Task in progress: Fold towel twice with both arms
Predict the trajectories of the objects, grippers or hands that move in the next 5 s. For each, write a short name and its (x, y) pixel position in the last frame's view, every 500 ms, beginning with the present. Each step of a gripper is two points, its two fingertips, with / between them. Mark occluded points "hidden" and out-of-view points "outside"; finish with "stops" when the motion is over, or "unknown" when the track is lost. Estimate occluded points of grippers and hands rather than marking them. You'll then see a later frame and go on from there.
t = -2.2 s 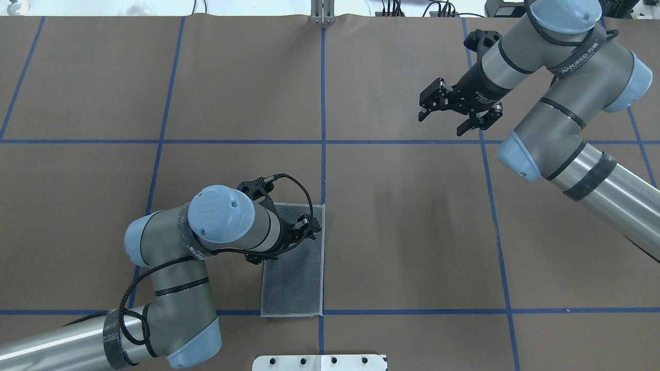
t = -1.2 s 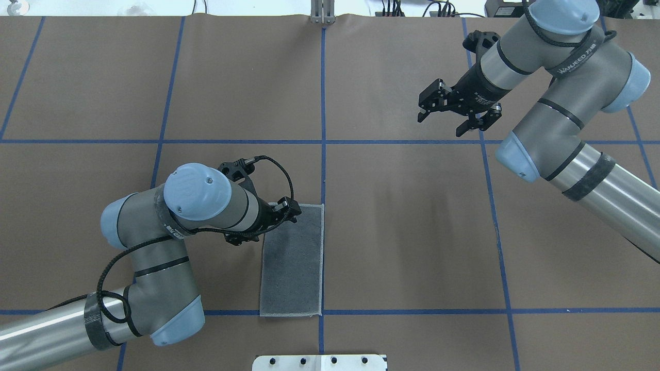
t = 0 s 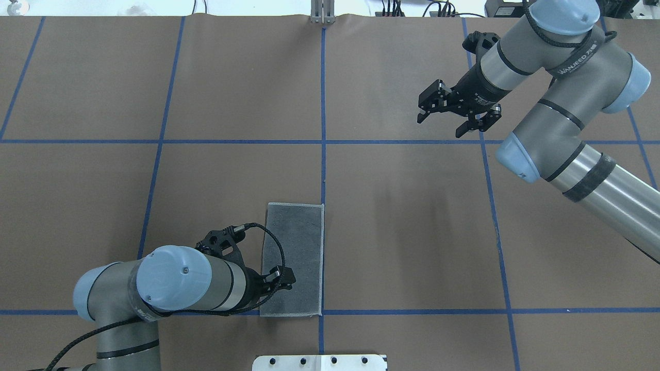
gray and pink towel: (293, 260) (293, 260) (293, 260) (293, 260) (293, 257) (294, 246) (297, 233) (302, 215) (298, 202) (295, 196) (295, 196)
robot's left gripper: (252, 300)/(289, 281) (256, 308)/(289, 291) (259, 309)/(287, 295) (262, 308)/(285, 297) (272, 305)/(279, 301) (285, 298)/(286, 298) (285, 247)/(286, 247) (300, 202)/(300, 201) (296, 179)/(296, 179) (290, 178)/(290, 178) (290, 177)/(305, 164)

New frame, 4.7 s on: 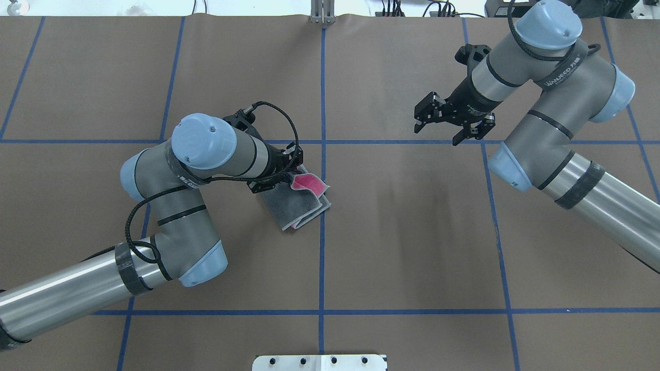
robot's left gripper: (292, 176)/(293, 176) (284, 180)/(310, 157) (284, 184)/(312, 160) (295, 174)/(322, 150) (288, 167)/(315, 144) (286, 163)/(313, 140) (261, 118)/(290, 94) (156, 62)/(188, 42) (19, 62)/(58, 58) outside outside
robot's right gripper: (417, 131)/(452, 142) (417, 132)/(452, 144) (418, 133)/(453, 144) (418, 133)/(453, 144) (418, 133)/(453, 144) (419, 131)/(454, 143) (430, 113)/(465, 124) (492, 86)/(528, 92) (581, 81)/(621, 79) (627, 87)/outside (659, 100)/outside

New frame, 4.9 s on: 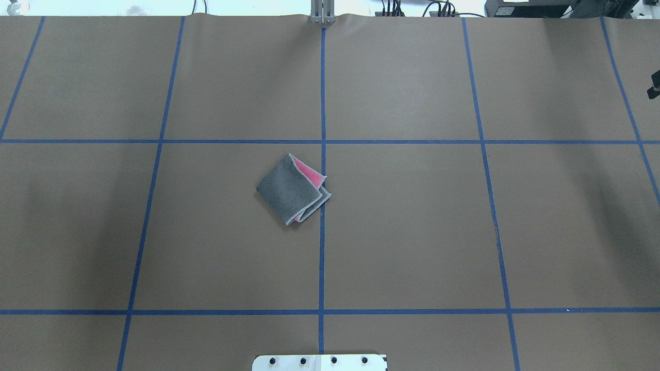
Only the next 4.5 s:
robot's right gripper: (652, 96)/outside outside outside outside outside outside outside outside outside outside

